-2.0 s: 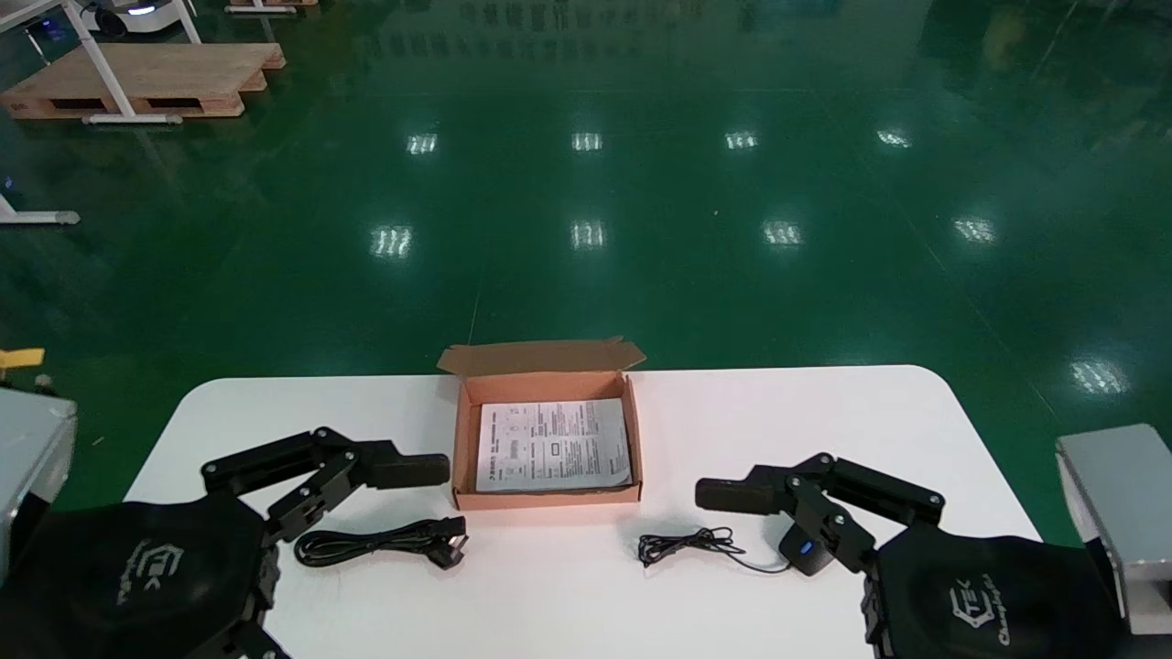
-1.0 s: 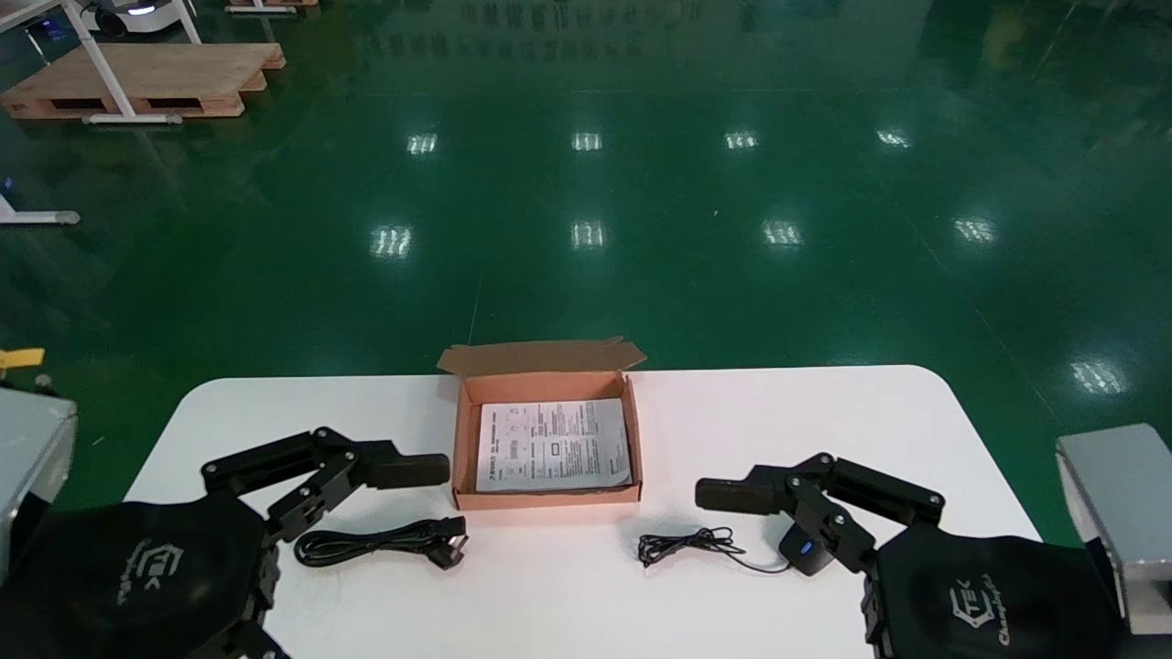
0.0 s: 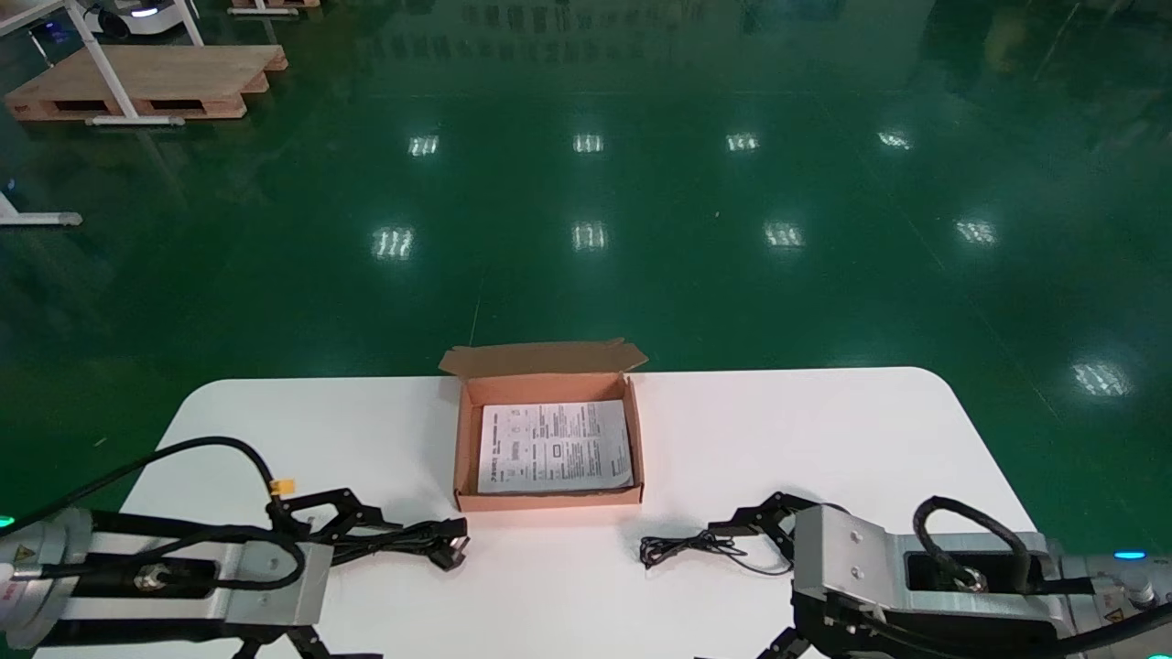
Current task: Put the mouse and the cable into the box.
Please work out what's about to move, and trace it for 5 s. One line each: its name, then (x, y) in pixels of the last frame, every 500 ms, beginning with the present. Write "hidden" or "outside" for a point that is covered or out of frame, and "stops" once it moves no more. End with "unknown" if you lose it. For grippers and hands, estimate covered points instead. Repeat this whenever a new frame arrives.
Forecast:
robot's left gripper: (359, 581) (349, 589) (360, 529) (369, 539) (354, 551) stops
robot's right gripper: (735, 585) (738, 625) (763, 643) (775, 631) (774, 634) (689, 569) (693, 541) stops

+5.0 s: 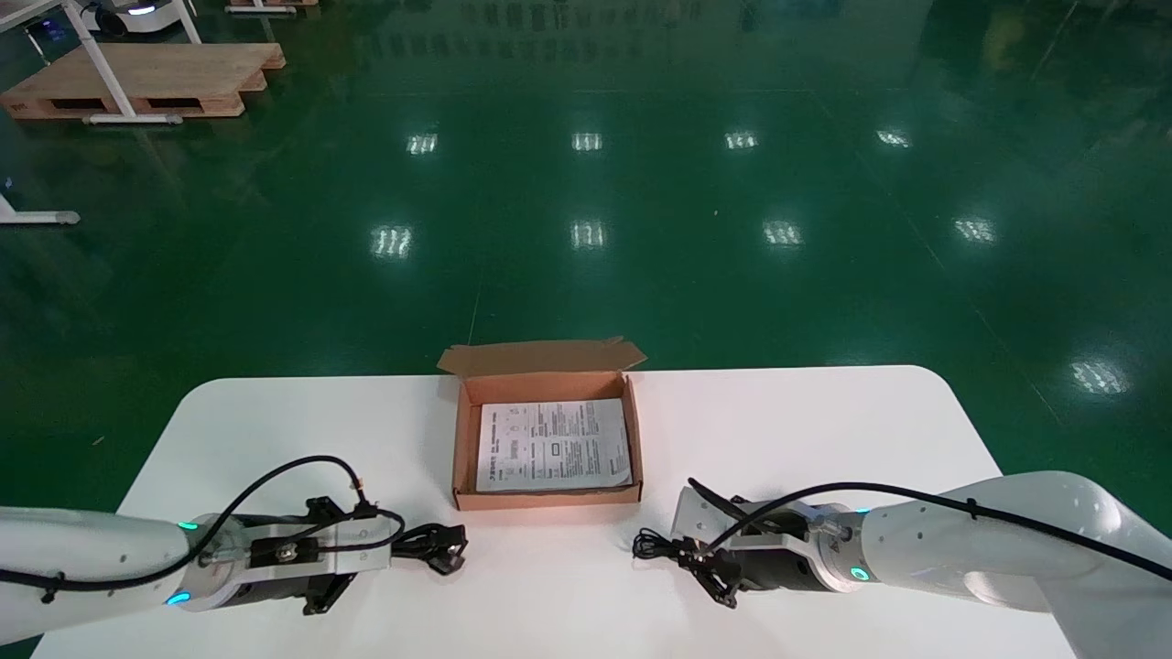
black bundled power cable: (381, 547) (381, 547) (403, 398) (568, 405) (579, 425) (553, 427) (548, 436) stops
black wired mouse: hidden hidden (842, 505) (800, 332) (786, 286) (813, 342) (802, 284) (790, 366) (695, 355) (587, 397) (537, 445)
robot's left gripper: (360, 551) (361, 552) (388, 392) (573, 404) (547, 392) (530, 407) (530, 409) (510, 371) (375, 299) stops
robot's right gripper: (688, 549) (688, 549) (802, 374) (837, 210) (832, 220) (832, 220) (832, 220) (812, 233) (682, 244) (532, 326) (535, 390)

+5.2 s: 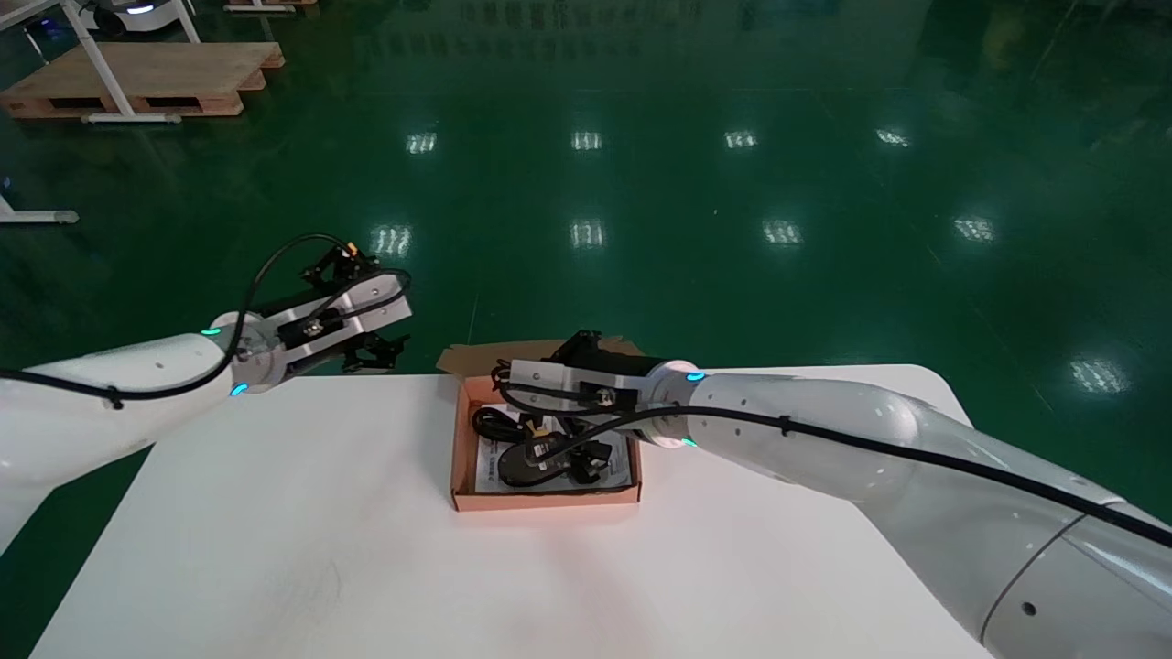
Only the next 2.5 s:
robot's left gripper: (372, 301) (372, 301) (383, 327) (411, 369) (428, 399) (415, 463)
robot's right gripper: (548, 373) (549, 373) (553, 402) (568, 443) (609, 461) (688, 505)

